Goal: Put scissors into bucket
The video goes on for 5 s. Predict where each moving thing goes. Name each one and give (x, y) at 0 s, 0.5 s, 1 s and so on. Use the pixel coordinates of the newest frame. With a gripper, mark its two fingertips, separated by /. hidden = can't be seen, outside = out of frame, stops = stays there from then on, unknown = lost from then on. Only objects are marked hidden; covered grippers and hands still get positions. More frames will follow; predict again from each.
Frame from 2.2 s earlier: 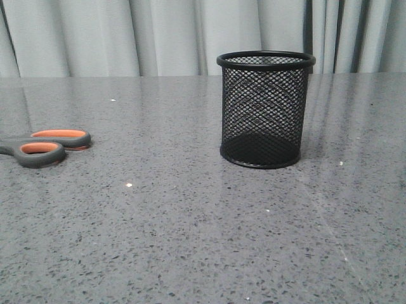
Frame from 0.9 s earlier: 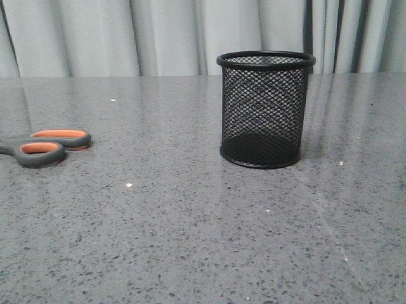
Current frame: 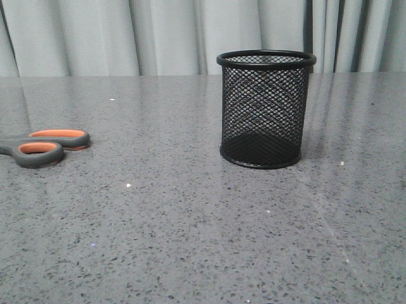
grey and orange scissors: (33, 146) (33, 146) (33, 146) (33, 146) (33, 146) (33, 146) (33, 146) (33, 146) (33, 146) (34, 146) (39, 126)
robot's left gripper: outside outside outside outside outside outside (2, 105)/outside outside (2, 138)/outside outside (2, 138)/outside

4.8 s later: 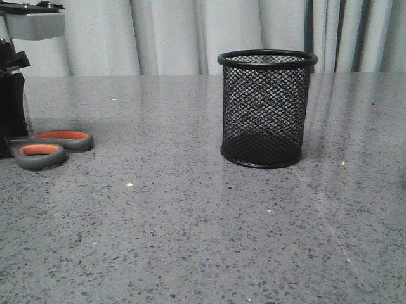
grey and orange scissors: (36, 148) (44, 92) (36, 13) hidden hidden hidden hidden hidden hidden (259, 3) (280, 14)
robot's left gripper: outside (16, 92)/(4, 100) (14, 14)/(4, 21) outside outside outside outside outside outside stops

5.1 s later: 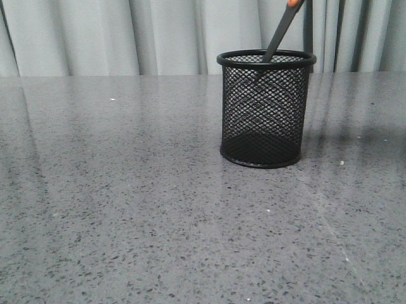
grey and orange scissors: (287, 18) (278, 38) (278, 46) (291, 48) (302, 51) stops

